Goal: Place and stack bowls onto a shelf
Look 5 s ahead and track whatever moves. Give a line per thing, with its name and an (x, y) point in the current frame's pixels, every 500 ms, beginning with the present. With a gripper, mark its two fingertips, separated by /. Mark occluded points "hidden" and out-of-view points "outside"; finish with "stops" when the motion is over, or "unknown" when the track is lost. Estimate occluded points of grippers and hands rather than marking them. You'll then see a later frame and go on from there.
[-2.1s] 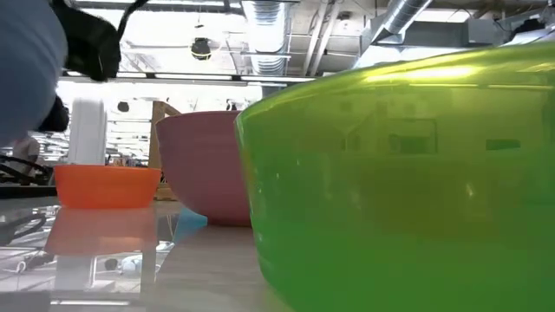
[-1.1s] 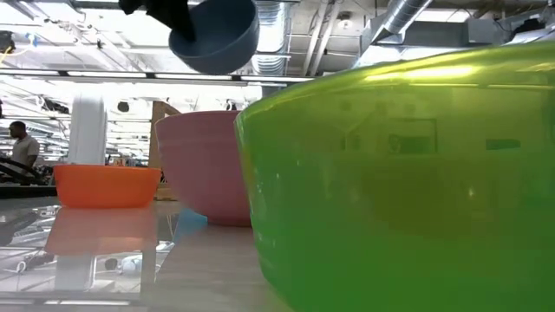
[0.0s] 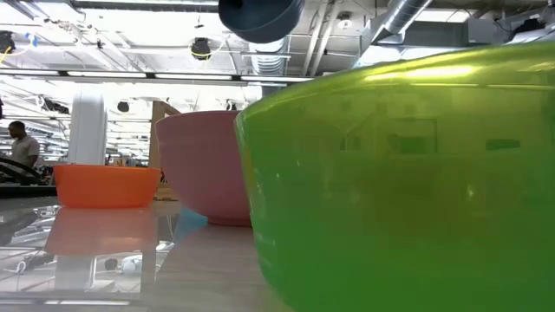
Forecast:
gray-blue bowl: (262, 7) (264, 5) (266, 3) (258, 2) (303, 57) hidden hidden hidden hidden hidden hidden
robot's right gripper: outside outside outside (293, 17)/(294, 18) (313, 58)/(313, 58) (320, 106)/(320, 106) (320, 131)/(319, 131) (319, 140)/(318, 140) (317, 138)/(316, 138) (320, 143)/(319, 144) (318, 143)/(316, 143)

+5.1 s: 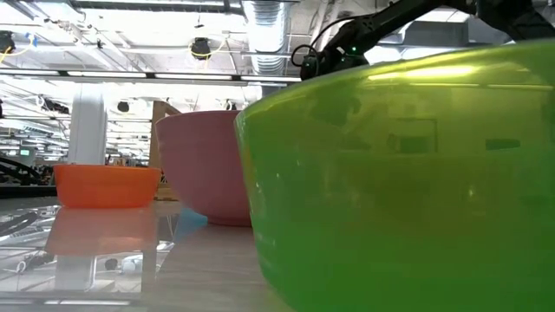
pink bowl: (238, 166) (238, 166) (238, 166) (238, 166) (238, 166) (230, 161) (232, 123) (243, 66) (243, 19) (248, 8) (270, 4)
robot's left gripper: outside outside (210, 59)/(230, 40) (192, 116)/(213, 99) (178, 159)/(207, 148) (180, 173)/(187, 171) (205, 143)/(205, 143) (211, 51)/(211, 51) (214, 7)/(214, 7) outside outside
robot's right gripper: (319, 143)/(316, 144) (315, 118)/(311, 120) (315, 36)/(315, 43) (316, 14)/(318, 27) (320, 10)/(319, 24) (322, 11)/(320, 25) (325, 13)/(324, 27) (324, 10)/(324, 26) outside/(309, 8) outside outside

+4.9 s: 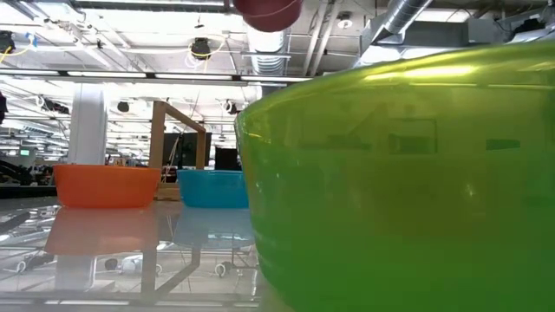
pink bowl: (267, 3) (283, 4) (298, 16) (313, 47) (317, 75) (315, 97) (307, 88) (302, 79) (300, 79) (296, 93) (301, 107)
robot's right gripper: outside outside (317, 12)/(319, 12) (313, 45)/(313, 45) (316, 87)/(315, 87) (307, 105)/(306, 106) (291, 95)/(290, 95) (286, 89)/(285, 90) (281, 89)/(281, 90) (276, 109)/(275, 110) (289, 120)/(288, 120)

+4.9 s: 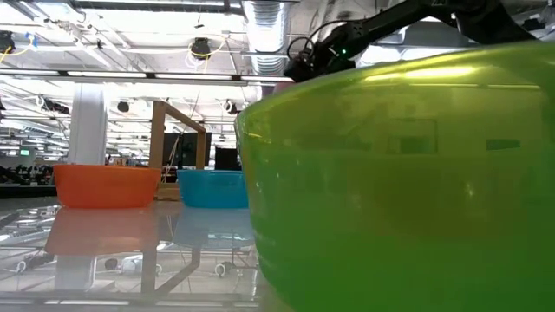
robot's left gripper: outside outside outside outside outside outside (190, 21)/(195, 9) (155, 67)/(161, 54) (101, 137)/(112, 130) (90, 170)/(101, 162) (89, 177)/(91, 175)
robot's right gripper: (286, 116)/(285, 117) (301, 123)/(300, 124) (312, 133)/(311, 134) (314, 134)/(313, 135) (317, 137)/(312, 140) (314, 123)/(307, 129) (306, 60)/(305, 67) outside/(322, 11) (329, 2)/(329, 21) (329, 9)/(330, 28) (331, 11)/(331, 30)

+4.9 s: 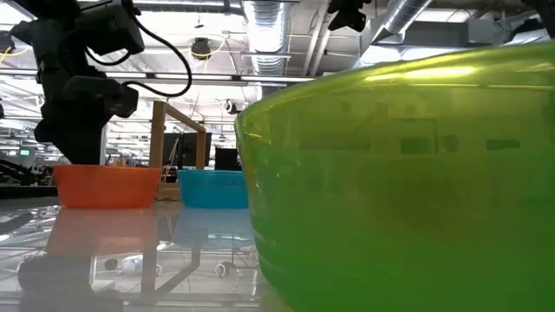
orange bowl: (107, 185) (93, 185) (127, 91) (189, 58) (245, 84) (236, 116) (228, 147) (223, 172) (226, 172) (236, 172) (252, 172)
robot's left gripper: (90, 175)/(95, 172) (91, 175)/(91, 175) (128, 96)/(128, 96) (184, 53)/(184, 53) (247, 74)/(247, 74) (245, 131)/(245, 131) (242, 162)/(242, 162) (239, 165)/(239, 165) (239, 165)/(239, 165) (249, 163)/(249, 163) (267, 161)/(267, 161)
robot's right gripper: (331, 11)/(331, 30) (331, 11)/(331, 30) (332, 12)/(331, 29) (332, 12)/(331, 29) (333, 14)/(331, 30) (332, 18)/(332, 33) (333, 22)/(333, 37) (335, 26)/(335, 40) stops

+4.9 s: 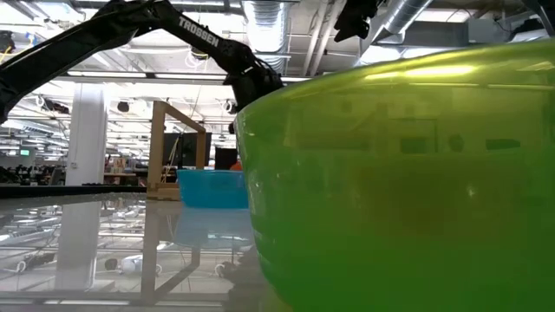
robot's left gripper: (267, 161)/(267, 161) (267, 168)/(267, 168) (274, 164)/(270, 166) (261, 65)/(261, 66) (238, 44)/(238, 41) (234, 108)/(234, 108) (226, 123)/(226, 123) (206, 69)/(206, 69) (208, 105)/(205, 101) (234, 136)/(230, 133) (226, 177)/(221, 177)
robot's right gripper: (336, 28)/(336, 41) (336, 27)/(336, 41) (336, 28)/(336, 41) (313, 46)/(318, 58) (293, 53)/(297, 62) outside/(334, 4) outside/(346, 3) outside/(342, 6) outside/(340, 2) outside/(341, 4) outside/(343, 6)

